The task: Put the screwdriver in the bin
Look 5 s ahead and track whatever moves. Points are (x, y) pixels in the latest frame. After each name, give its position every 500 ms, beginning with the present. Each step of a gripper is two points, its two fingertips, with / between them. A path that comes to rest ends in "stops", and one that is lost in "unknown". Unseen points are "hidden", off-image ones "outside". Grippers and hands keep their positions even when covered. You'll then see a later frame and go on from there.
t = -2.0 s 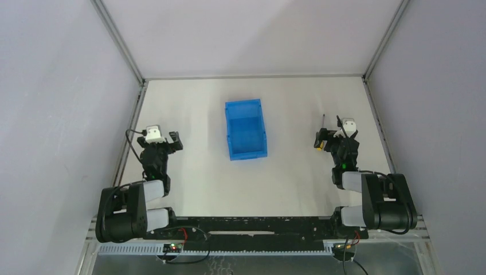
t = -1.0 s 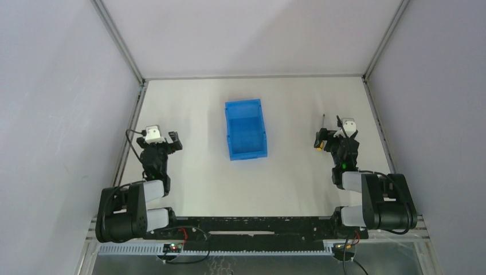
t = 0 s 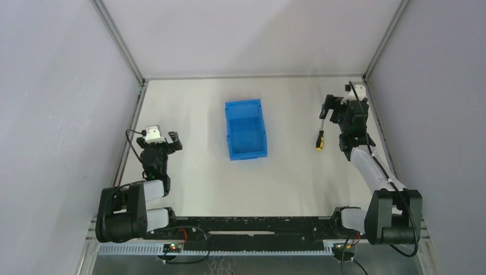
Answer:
right gripper: (322, 118)/(334, 122) (326, 105)/(340, 110) (327, 115)/(342, 119) (318, 127)/(334, 129) (314, 135)/(335, 137) (311, 141)/(334, 143) (311, 144)/(333, 145) (312, 145)/(330, 146) (313, 144)/(328, 145) stops

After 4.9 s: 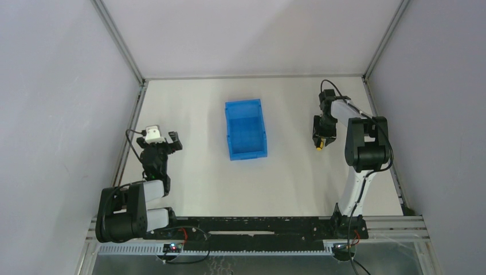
screwdriver with black and yellow handle: (322, 134) (323, 134) (323, 134) (324, 132) (326, 129) (326, 117) (317, 109) (300, 104) (279, 105) (259, 115) (252, 121)
right gripper: (317, 145)/(326, 145) (317, 145)/(325, 145) (317, 145)/(325, 145) (319, 143)/(327, 143) (320, 140)/(328, 140) (320, 127)/(328, 127) (310, 122)/(318, 121) (294, 118)/(302, 117) (273, 118)/(281, 117) (252, 127)/(261, 127) (244, 131)/(252, 132)

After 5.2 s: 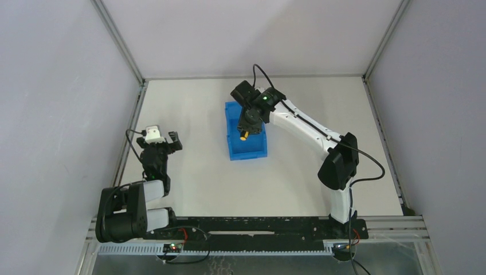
screwdriver with black and yellow handle: (249, 123) (246, 128) (246, 130) (247, 131) (248, 131) (248, 130) (247, 129) (246, 136) stops
right gripper: (241, 133)/(249, 134) (238, 137)/(246, 140) (238, 139)/(247, 141) (240, 140)/(248, 142) (240, 140)/(249, 142) (240, 139)/(249, 141) (238, 138)/(248, 140) (234, 135)/(252, 139) (230, 129)/(255, 135) (233, 119)/(258, 124) (250, 106)/(269, 109)

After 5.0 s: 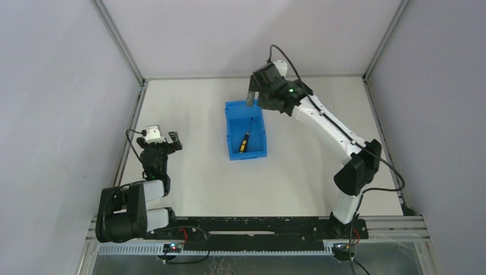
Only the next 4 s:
right gripper: (249, 106)/(268, 109) (282, 105)/(297, 109) (299, 112)/(313, 116) (306, 124)/(318, 127) (315, 136)/(327, 139) (318, 146)/(329, 149) stops

